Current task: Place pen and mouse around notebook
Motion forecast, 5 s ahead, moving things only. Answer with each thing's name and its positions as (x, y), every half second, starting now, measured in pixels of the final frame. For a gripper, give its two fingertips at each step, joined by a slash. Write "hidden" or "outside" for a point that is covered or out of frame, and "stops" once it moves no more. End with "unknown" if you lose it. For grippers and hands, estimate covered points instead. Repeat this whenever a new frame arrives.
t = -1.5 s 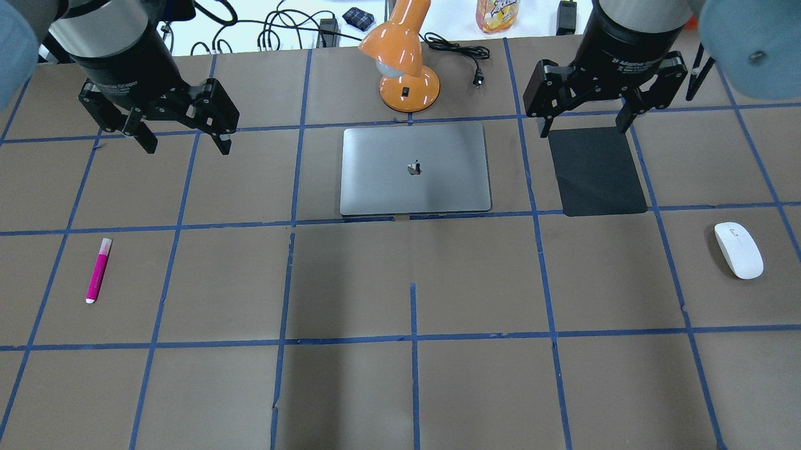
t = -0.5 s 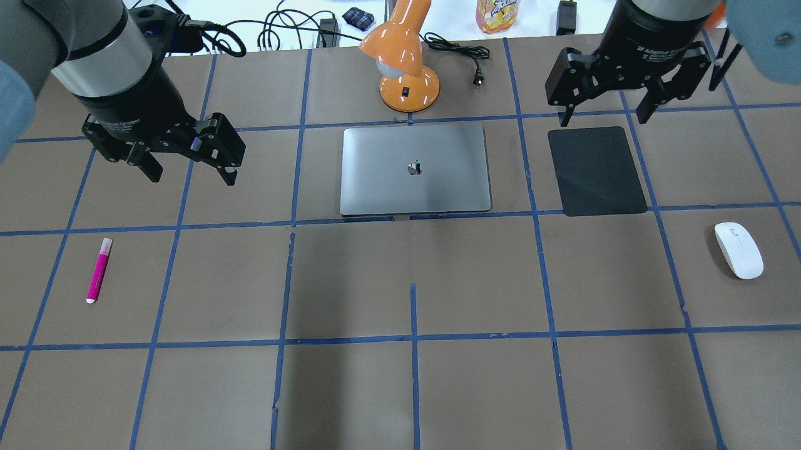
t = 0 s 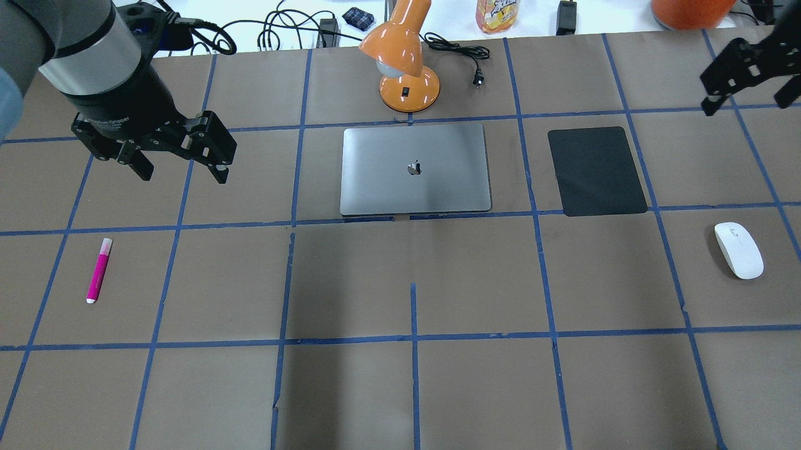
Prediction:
pink pen: (99, 270) (99, 270) (99, 270) (99, 270) (99, 270) (99, 270) (99, 270) (99, 270) (109, 254) (123, 232) (137, 210)
white computer mouse: (738, 250) (738, 250) (738, 250) (738, 250) (738, 250) (739, 250) (739, 249) (736, 241) (701, 222) (655, 200) (608, 177)
robot's left gripper: (154, 176)/(223, 178) (108, 174)/(175, 175) (45, 190)/(108, 185) (20, 234)/(73, 233) (49, 264)/(96, 266) (66, 267)/(109, 268) (74, 269)/(116, 269) (78, 268)/(116, 269) (94, 269)/(106, 269) (90, 259)/(98, 259) (121, 213)/(129, 212)
robot's right gripper: (701, 112)/(768, 106) (765, 143)/outside (770, 207)/outside (738, 245)/(786, 237) (723, 257)/(767, 246) (717, 257)/(760, 248) (720, 256)/(750, 251) (722, 250)/(752, 246) (675, 217)/(706, 215) (607, 180)/(636, 179) (581, 173)/(610, 172)

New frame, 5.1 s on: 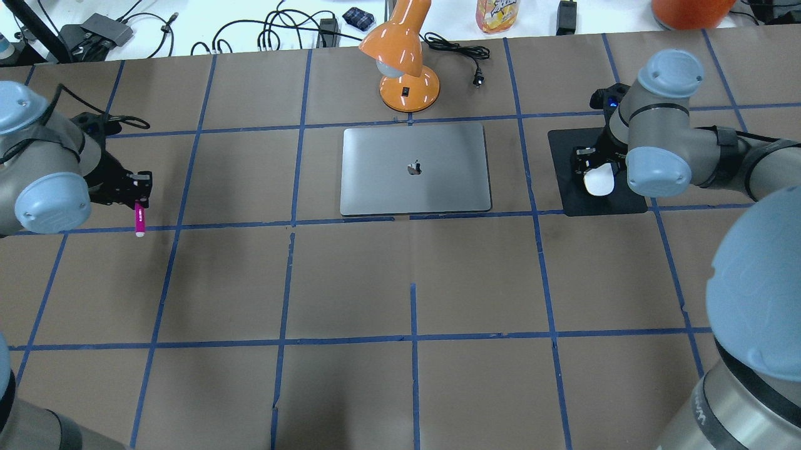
pink pen: (140, 205) (207, 196) (273, 190) (327, 204) (368, 226) (391, 245) (408, 256) stops
robot's left gripper: (139, 205)/(147, 203) (218, 188)/(226, 184) (274, 192)/(281, 187) (326, 206)/(331, 200) (368, 230)/(372, 223) (392, 253)/(395, 245) (405, 261)/(407, 253) (404, 265)/(410, 241) (366, 240)/(394, 206) (287, 201)/(329, 179) (200, 182)/(254, 172)
robot's right gripper: (579, 174)/(610, 173) (579, 168)/(623, 167) (565, 138)/(620, 137) (547, 110)/(614, 104) (544, 114)/(614, 109) (544, 113)/(613, 109) (546, 114)/(615, 110) stops

